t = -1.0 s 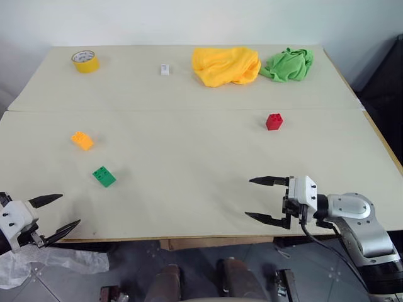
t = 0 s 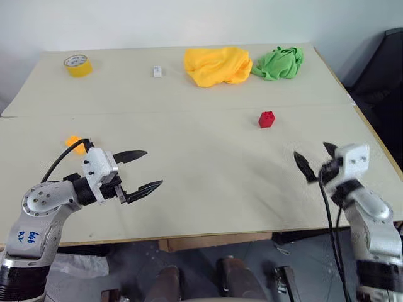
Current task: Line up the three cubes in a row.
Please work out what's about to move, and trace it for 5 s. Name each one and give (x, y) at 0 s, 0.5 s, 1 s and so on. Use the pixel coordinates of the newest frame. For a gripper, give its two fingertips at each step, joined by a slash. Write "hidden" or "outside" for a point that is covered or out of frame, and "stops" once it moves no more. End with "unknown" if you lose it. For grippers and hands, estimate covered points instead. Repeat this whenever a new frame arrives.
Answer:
red cube: (266, 120) (270, 119) (266, 118) (257, 118) (229, 129) (218, 173) (219, 173) (224, 173) (225, 173) stops
green cube: hidden (102, 177) (99, 179) (101, 177) hidden hidden (101, 179) (107, 175) (108, 174) (105, 174) (173, 157)
orange cube: (76, 144) (78, 143) (74, 145) (75, 144) (73, 145) (76, 144) (77, 143) (85, 140) (86, 140) (84, 140) (90, 136)
left gripper: (148, 152)/(163, 181) (154, 149)/(170, 176) (157, 149)/(173, 176) (154, 152)/(170, 179) (146, 155)/(162, 182) (137, 161)/(153, 186) (104, 163)/(127, 185) (19, 208)/(52, 215) (80, 167)/(103, 184) (101, 171)/(115, 178) (173, 151)/(178, 166)
right gripper: (323, 142)/(294, 151) (293, 124)/(272, 129) (275, 115)/(258, 116) (260, 115)/(249, 121) (231, 122)/(226, 134) (215, 162)/(218, 179) (219, 146)/(221, 176) (233, 152)/(232, 188) (232, 171)/(234, 211) (232, 163)/(231, 203) (250, 164)/(247, 201)

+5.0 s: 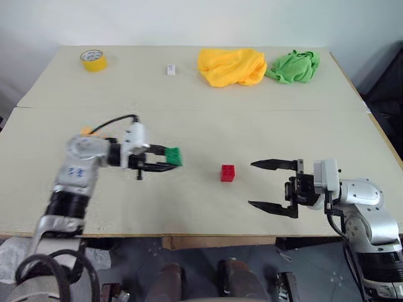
green cube: (173, 157) (185, 167) (186, 169) (183, 170) (185, 170) (191, 169) (186, 170) (184, 170) (185, 170) stops
orange cube: (90, 136) (87, 139) (90, 137) (83, 140) (88, 138) (96, 135) (88, 137) (90, 142) (116, 152) (141, 162) (149, 166)
left gripper: (173, 151)/(178, 166) (186, 161)/(189, 175) (187, 162)/(190, 177) (182, 152)/(182, 176) (55, 176)/(85, 184) (35, 165)/(67, 166) (66, 146)/(89, 148) (92, 137)/(107, 142) (122, 147)/(130, 155) (151, 157)/(152, 168) (159, 159)/(158, 179)
right gripper: (250, 164)/(247, 201) (250, 164)/(246, 201) (249, 163)/(244, 201) (244, 162)/(240, 200) (225, 154)/(220, 193) (224, 155)/(220, 195) (227, 153)/(220, 192) (231, 151)/(222, 190) (239, 154)/(230, 192) (247, 157)/(237, 193) (250, 160)/(240, 196)

